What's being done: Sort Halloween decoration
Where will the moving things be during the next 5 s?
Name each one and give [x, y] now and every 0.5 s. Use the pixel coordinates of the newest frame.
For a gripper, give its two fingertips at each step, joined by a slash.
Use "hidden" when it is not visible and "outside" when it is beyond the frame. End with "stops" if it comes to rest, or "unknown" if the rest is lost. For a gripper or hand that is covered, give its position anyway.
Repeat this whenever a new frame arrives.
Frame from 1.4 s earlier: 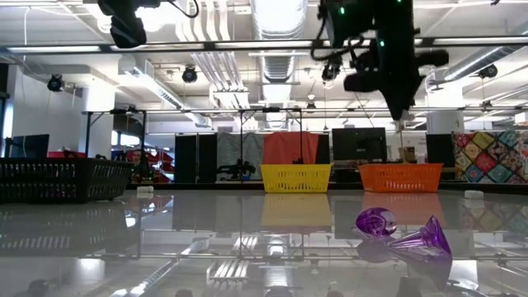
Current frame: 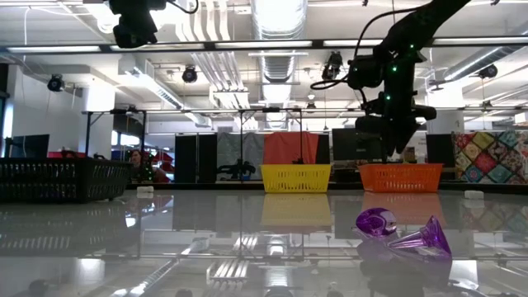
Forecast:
purple plastic cone-shaped goblet stem: [424, 238] [424, 238] [424, 238] [424, 238] [424, 238] [424, 238] [424, 238] [430, 238] [401, 218] [307, 170] [213, 122]
robot's right gripper: [392, 156]/[399, 154] [363, 140]/[372, 142] [357, 124]/[368, 130] [338, 81]/[357, 95] [335, 70]/[370, 93] [374, 110]/[426, 131] [402, 184]/[461, 200] [418, 233]/[464, 243] [438, 243]/[445, 245] [395, 178]/[395, 178] [221, 117]/[221, 117]

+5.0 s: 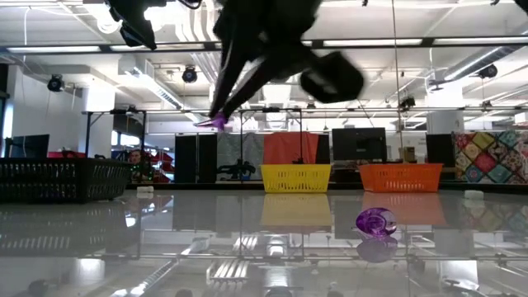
purple plastic cone-shaped goblet stem: [213, 122] [187, 125] [162, 127] [139, 126] [125, 125] [118, 125] [111, 126] hidden hidden hidden hidden
robot's left gripper: [154, 48]/[152, 42] [150, 57]/[149, 53] [157, 56]/[157, 52] [158, 58]/[159, 54] [158, 59]/[159, 55] [158, 59]/[160, 55] [159, 59]/[160, 55] [158, 59]/[160, 55] [153, 60]/[153, 57] [146, 81]/[146, 78] [142, 92]/[141, 89]
robot's right gripper: [221, 117]/[221, 117] [184, 115]/[184, 115] [161, 118]/[161, 118] [144, 119]/[145, 119] [131, 122]/[131, 122] [124, 121]/[124, 121] [119, 123]/[119, 123] [113, 120]/[119, 130] [234, 147]/[245, 150] [303, 134]/[311, 132] [331, 87]/[340, 86]

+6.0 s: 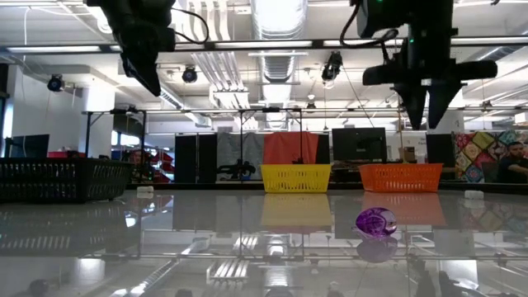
white plastic toy teeth: [474, 195] [474, 195] [474, 195] [475, 195] [477, 195] [473, 192] [442, 177] [412, 161] [405, 156] hidden hidden
robot's right gripper: [420, 129]/[433, 127] [440, 151]/[454, 149] [459, 178]/[476, 176] [477, 199]/[496, 195] [493, 213]/[505, 209] [491, 199]/[491, 198] [442, 162]/[442, 162] [407, 155]/[407, 155] [404, 155]/[404, 155] [409, 156]/[415, 156] [399, 156]/[409, 157]

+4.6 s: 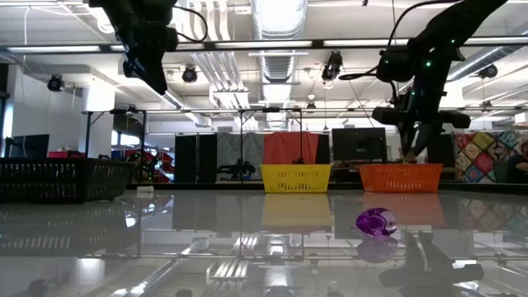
robot's left gripper: [163, 93]/[165, 90] [152, 90]/[153, 84] [98, 86]/[96, 77] [54, 73]/[49, 61] outside outside outside outside outside outside [54, 123]/[54, 123]
robot's right gripper: [407, 156]/[415, 156] [399, 156]/[408, 157] [391, 154]/[401, 156] [379, 148]/[389, 153] [370, 134]/[380, 141] [353, 105]/[361, 114] [364, 106]/[373, 114] stops

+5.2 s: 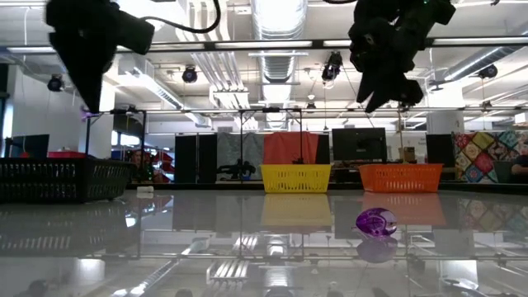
small purple plastic decoration: [89, 114] [88, 139] hidden hidden hidden hidden hidden hidden hidden hidden hidden
robot's left gripper: [90, 114]/[90, 114] [95, 137]/[95, 137] [95, 146]/[95, 146] [102, 148]/[103, 147] [152, 138]/[156, 137] [152, 137]/[155, 136] [149, 163]/[151, 163] [144, 172]/[144, 171] [140, 183]/[140, 182] [139, 190]/[139, 189] [141, 194]/[141, 193]
robot's right gripper: [362, 104]/[368, 113] [316, 74]/[321, 84] [318, 84]/[323, 92] stops

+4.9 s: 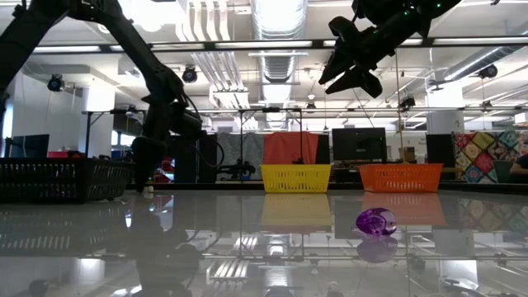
white plastic toy teeth: [145, 190] [166, 177] [210, 144] [248, 118] [263, 110] [271, 106] [276, 103] [279, 101] [278, 102] [284, 114] [337, 142]
robot's left gripper: [139, 195]/[139, 195] [158, 182]/[158, 182] [205, 147]/[205, 147] [242, 122]/[242, 122] [260, 114]/[260, 114] [270, 108]/[270, 108] [274, 106]/[274, 106] [278, 103]/[278, 103] [278, 100]/[278, 100] [270, 96]/[270, 94] [243, 109]/[244, 105]
robot's right gripper: [319, 85]/[325, 93] [319, 85]/[325, 93] [315, 80]/[321, 88] [297, 85]/[303, 94] [277, 89]/[282, 99] [273, 96]/[279, 105] [274, 100]/[280, 108] [275, 102]/[278, 105] [275, 102]/[276, 103] [280, 109]/[280, 110] [334, 143]/[335, 143]

